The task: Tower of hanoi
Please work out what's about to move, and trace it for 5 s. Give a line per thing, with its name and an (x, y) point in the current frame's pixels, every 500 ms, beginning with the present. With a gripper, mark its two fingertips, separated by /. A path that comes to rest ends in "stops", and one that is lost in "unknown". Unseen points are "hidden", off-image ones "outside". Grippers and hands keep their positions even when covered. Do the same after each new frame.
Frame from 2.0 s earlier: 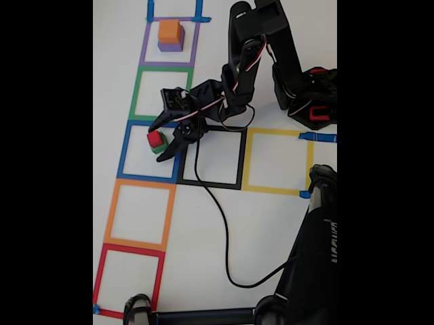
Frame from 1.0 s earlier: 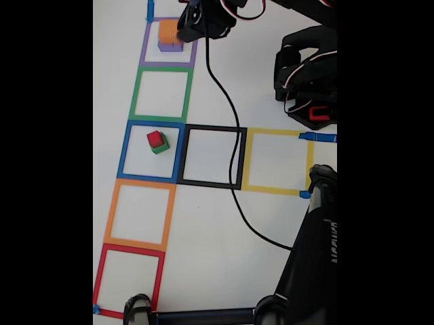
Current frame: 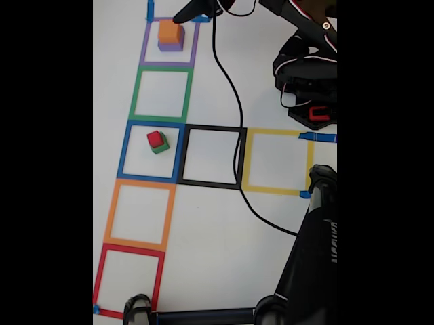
orange cube: (170, 32) (170, 32) (170, 32) (170, 32) (170, 32) (168, 30) (163, 27) (158, 23) (168, 18) (184, 19) (182, 39)
black robot gripper: (191, 0)/(174, 21) (178, 0)/(157, 34) (177, 7)/(157, 45) (175, 12)/(156, 50) (173, 16)/(156, 51) (170, 18)/(155, 49) (166, 15)/(154, 42) (163, 13)/(153, 36) (174, 5)/(167, 30) (189, 5)/(183, 34) (185, 26)/(181, 55)

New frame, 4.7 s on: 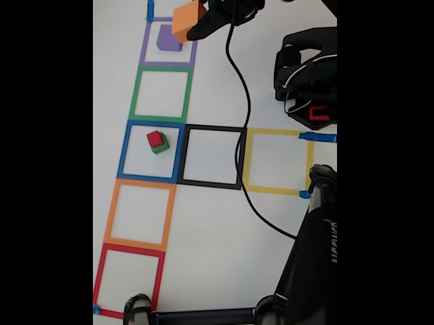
orange cube: (189, 21) (177, 51) (165, 82) (165, 88) (163, 87) (166, 89) stops
black robot gripper: (193, 7)/(188, 38) (180, 38)/(176, 66) (167, 70)/(164, 94) (167, 76)/(163, 100) (165, 74)/(161, 98) (165, 74)/(161, 102) (168, 67)/(166, 89) (171, 60)/(170, 76) (176, 52)/(177, 64) (190, 40)/(193, 54) (186, 57)/(192, 80)

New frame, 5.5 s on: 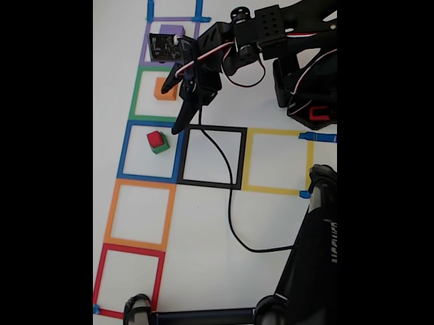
small red cube: (155, 139) (155, 139) (155, 139) (155, 139) (155, 139) (155, 139) (153, 137) (150, 127) (158, 80) (168, 21) (178, 8)
black robot gripper: (162, 92)/(173, 133) (153, 104)/(166, 147) (150, 114)/(163, 156) (148, 124)/(160, 163) (149, 130)/(160, 164) (148, 131)/(152, 152) (147, 131)/(149, 147) (144, 120)/(146, 136) (154, 74)/(154, 91) (166, 15)/(163, 32) (177, 2)/(172, 15)

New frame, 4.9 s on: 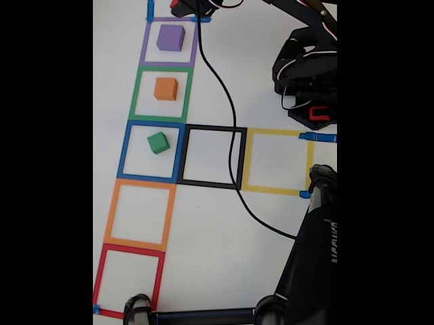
small red cube: (178, 5) (177, 21) (168, 25) (166, 27) (168, 28) stops
black robot gripper: (177, 0)/(172, 13) (177, 15)/(170, 27) (168, 19)/(161, 31) (166, 20)/(159, 33) (167, 20)/(156, 39) (169, 18)/(158, 38) (172, 16)/(167, 30) (181, 15)/(180, 26) (184, 48)/(186, 57) (176, 90)/(181, 120) (168, 105)/(176, 142)

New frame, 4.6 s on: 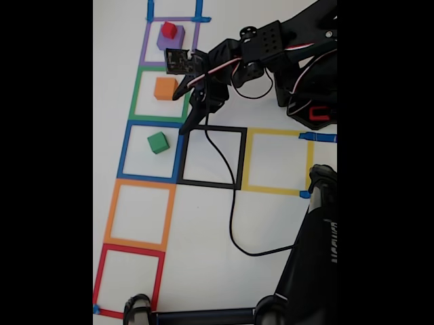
green cube: (159, 143) (159, 143) (159, 143) (159, 143) (159, 143) (159, 143) (157, 140) (151, 139) (157, 107) (164, 63) (171, 32)
black robot gripper: (174, 99)/(180, 134) (167, 107)/(175, 143) (160, 115)/(170, 153) (155, 122)/(166, 159) (154, 127)/(164, 161) (153, 131)/(161, 161) (152, 131)/(155, 150) (146, 131)/(149, 150) (154, 97)/(155, 118) (162, 53)/(161, 77) (170, 21)/(166, 47)

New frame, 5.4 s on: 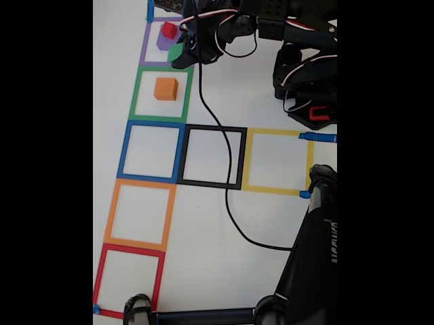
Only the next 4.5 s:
green cube: (178, 54) (167, 68) (164, 78) (163, 79) (164, 81) stops
black robot gripper: (177, 45)/(172, 66) (166, 58)/(161, 79) (163, 68)/(159, 88) (161, 69)/(158, 89) (161, 70)/(157, 95) (153, 58)/(149, 78) (170, 39)/(168, 48) outside (189, 0)/(181, 14) (178, 3)/(162, 30)

